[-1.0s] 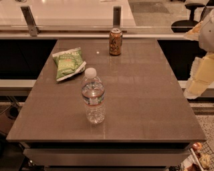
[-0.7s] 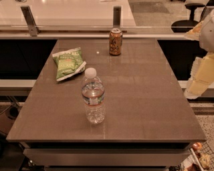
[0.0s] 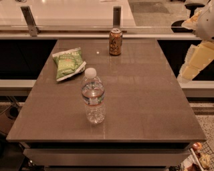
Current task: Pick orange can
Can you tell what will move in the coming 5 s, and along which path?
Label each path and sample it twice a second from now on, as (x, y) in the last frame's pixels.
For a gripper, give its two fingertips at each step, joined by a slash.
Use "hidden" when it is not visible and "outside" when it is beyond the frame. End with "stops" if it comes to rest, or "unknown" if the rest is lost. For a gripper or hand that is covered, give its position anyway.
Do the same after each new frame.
robot gripper: (181, 81)/(182, 25) (168, 73)/(176, 24) (155, 71)/(171, 28) (147, 66)/(168, 29) (142, 60)/(166, 30) (139, 58)/(162, 30) (131, 53)/(153, 27) (122, 52)/(144, 28) (114, 50)/(134, 28) (109, 50)/(128, 29) (107, 48)/(122, 32)

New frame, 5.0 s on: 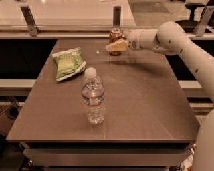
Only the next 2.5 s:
orange can: (116, 42) (114, 42) (112, 43) (112, 41) (114, 38) (115, 34)
robot gripper: (107, 48)/(122, 32) (107, 45)/(115, 36) (107, 44)/(111, 37) (107, 43)/(110, 36) (108, 40)/(112, 33) (109, 36)/(113, 29)

